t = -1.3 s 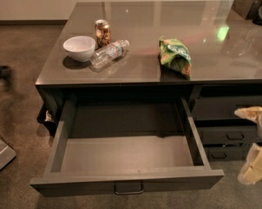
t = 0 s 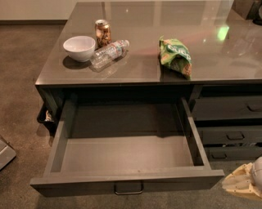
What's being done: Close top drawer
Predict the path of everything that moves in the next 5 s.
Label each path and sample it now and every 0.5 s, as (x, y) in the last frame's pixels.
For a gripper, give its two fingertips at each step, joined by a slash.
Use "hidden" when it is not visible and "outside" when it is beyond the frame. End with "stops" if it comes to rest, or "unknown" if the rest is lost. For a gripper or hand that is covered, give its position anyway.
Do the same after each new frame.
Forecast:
dark grey drawer with metal handle: (127, 145) (127, 145) (127, 143) (127, 139) (126, 133) (126, 132) (126, 127) (126, 121) (126, 116) (125, 109) (125, 101)
robot gripper: (223, 184)/(223, 187) (215, 186)/(215, 190) (209, 185)/(209, 188) (203, 181)/(204, 183) (196, 176)/(196, 179) (190, 169)/(191, 172) (185, 161)/(186, 165) (181, 152)/(182, 163) (177, 143)/(177, 162) (176, 130)/(174, 161) (176, 123)/(173, 160)

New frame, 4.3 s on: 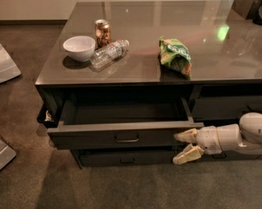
dark grey drawer with metal handle: (126, 112) (125, 103) (125, 101) (125, 101) (125, 101) (125, 101) (125, 101) (125, 101) (125, 100) (125, 99) (125, 97)
robot gripper: (174, 136)/(174, 161) (177, 124)/(174, 161) (175, 124)/(171, 157) (172, 127)/(169, 152) (170, 130)/(168, 146) (168, 134)/(168, 140) (166, 132)/(167, 135) (163, 125)/(164, 127) (160, 121)/(161, 123) (158, 117)/(158, 120) (158, 114)/(158, 117)

